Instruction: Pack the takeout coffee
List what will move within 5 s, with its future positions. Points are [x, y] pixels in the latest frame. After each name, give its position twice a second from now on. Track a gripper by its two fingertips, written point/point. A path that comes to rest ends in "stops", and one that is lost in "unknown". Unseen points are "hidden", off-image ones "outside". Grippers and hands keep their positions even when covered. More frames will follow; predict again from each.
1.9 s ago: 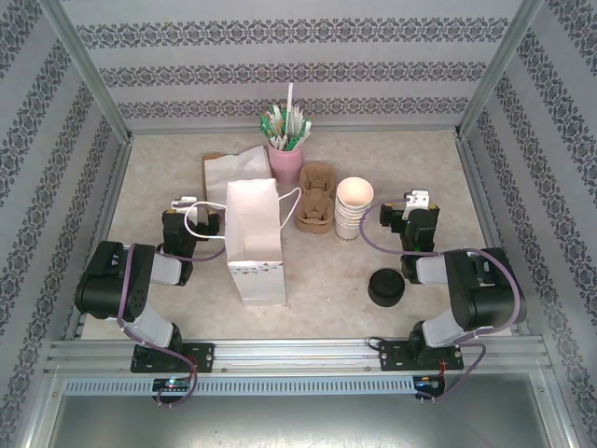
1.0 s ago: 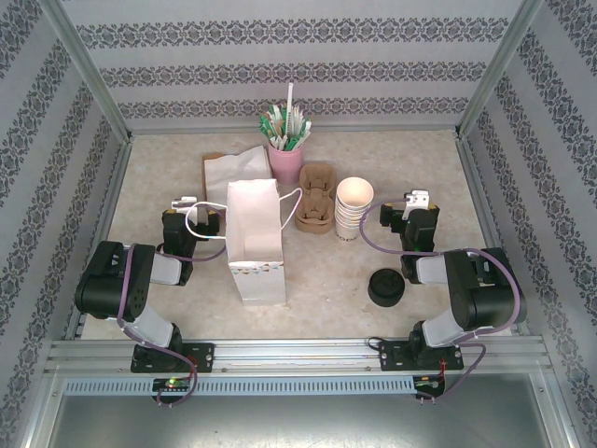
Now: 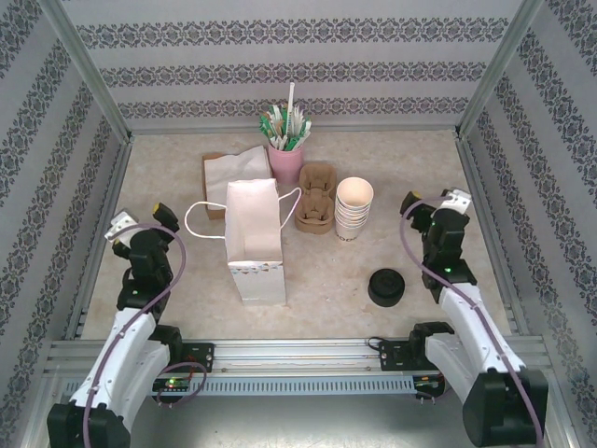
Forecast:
black paper cup: [354, 201] [354, 201] [354, 201] [354, 201] [354, 201] [354, 201] [354, 198] [360, 194] [372, 184] [357, 209] [342, 234]
stack of white paper cups: [352, 212] [352, 212] [352, 212] [352, 212] [352, 212] [352, 212] [352, 211] [358, 208] [372, 206] stops
robot's left gripper: [127, 230]/[155, 207] [130, 229]/[151, 203] [145, 197]/[161, 178] [189, 183]/[201, 176] [229, 183]/[240, 181] [242, 191]/[253, 191] [246, 193]/[257, 193] [246, 193]/[257, 193] [245, 190]/[257, 190] [241, 188]/[253, 189] [235, 188]/[247, 188]
robot's right gripper: [416, 194]/[449, 208] [430, 194]/[454, 219] [403, 197]/[420, 212] [378, 201]/[392, 207] [370, 196]/[382, 202] [368, 197]/[373, 199] [372, 193]/[373, 194] [382, 189]/[382, 190] [392, 179]/[392, 180] [407, 166]/[408, 166] [363, 230]/[363, 230]

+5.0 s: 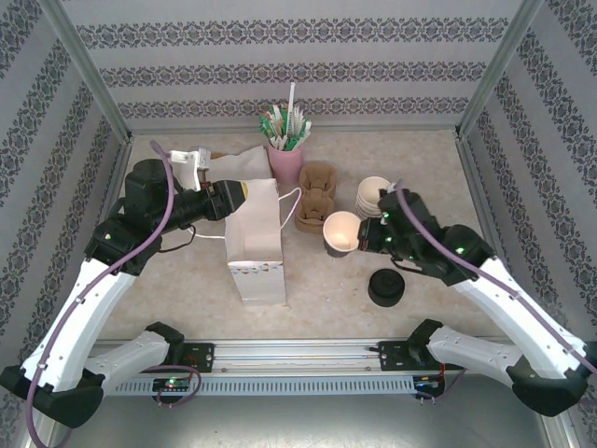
black paper cup: [342, 234] [338, 251] [344, 255] [347, 255] stops
robot's left gripper: [235, 188]/[247, 188] [223, 190]/[237, 189] [208, 196]/[224, 194] [187, 215]/[203, 211] [181, 230]/[197, 224] [172, 229]/[188, 223] [152, 244]/[163, 238] [184, 263]/[193, 255] [190, 260]/[200, 252] [193, 256]/[204, 248] [198, 251]/[209, 244]
robot's right gripper: [363, 229]/[364, 230] [357, 252]/[358, 252] [363, 252]/[364, 252] [364, 251]/[365, 251] [363, 252]/[369, 254] [368, 239]/[384, 242] [386, 250]/[416, 257] [386, 274]/[413, 282] [370, 253]/[399, 245] [380, 277]/[399, 250] [381, 295]/[398, 268]

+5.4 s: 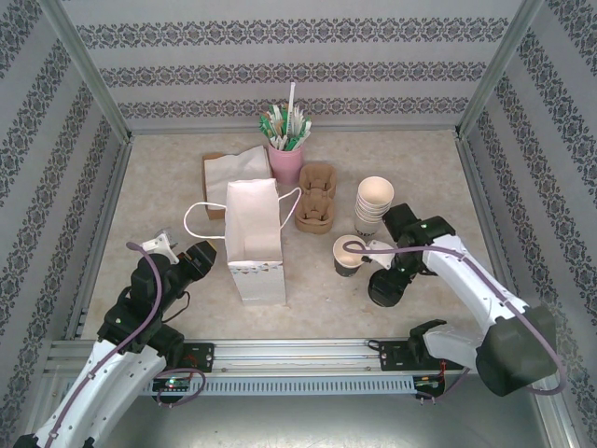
black plastic lid: [386, 285] [386, 285] [386, 285] [386, 285] [386, 285] [386, 282] [391, 270] [372, 255] [358, 250] [352, 250] [351, 250]
robot's left gripper: [201, 251]/[213, 244] [201, 249]/[212, 243] [201, 248]/[212, 241] [200, 248]/[212, 241] [200, 248]/[212, 241] [198, 243]/[210, 237] [191, 238]/[204, 232] stops
robot's right gripper: [382, 297]/[399, 271] [380, 293]/[397, 266] [380, 294]/[395, 269] [382, 295]/[395, 271] [383, 293]/[394, 273] [383, 290]/[395, 270] [390, 282]/[402, 261] [372, 261]/[386, 240] [351, 259]/[364, 239] stops

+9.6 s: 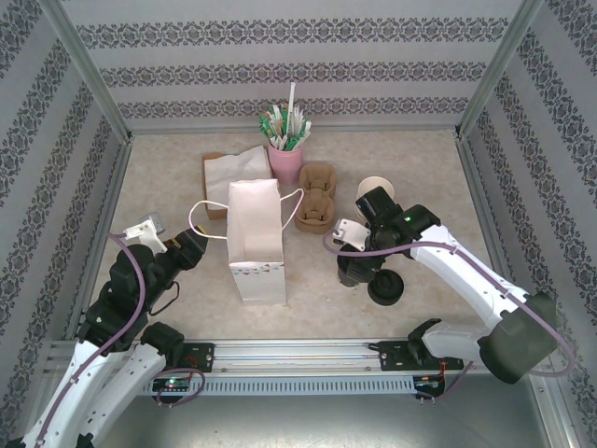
robot's right gripper: [353, 271]/[364, 245] [346, 266]/[364, 237] [353, 241]/[383, 240] [343, 255]/[374, 262] [342, 252]/[372, 260] stops

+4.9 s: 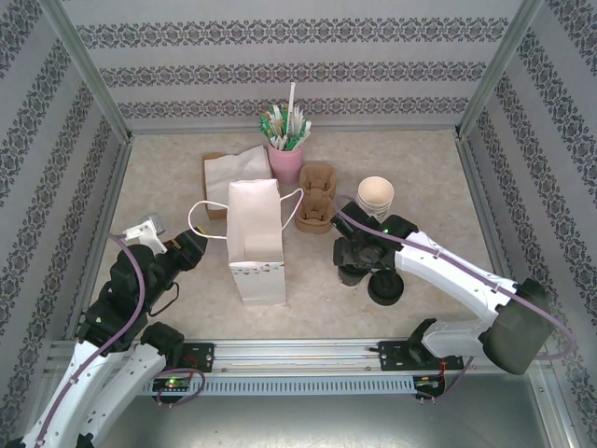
robot's left gripper: [191, 235]/[204, 229] [190, 235]/[204, 229] [191, 234]/[204, 229] [188, 231]/[201, 225] [174, 229]/[188, 222] [170, 229]/[185, 222] stops
robot's right gripper: [344, 256]/[369, 257] [346, 259]/[376, 261] [348, 252]/[381, 253] [349, 197]/[373, 197] [314, 180]/[333, 180] [308, 187]/[324, 187] [310, 192]/[325, 192] stops

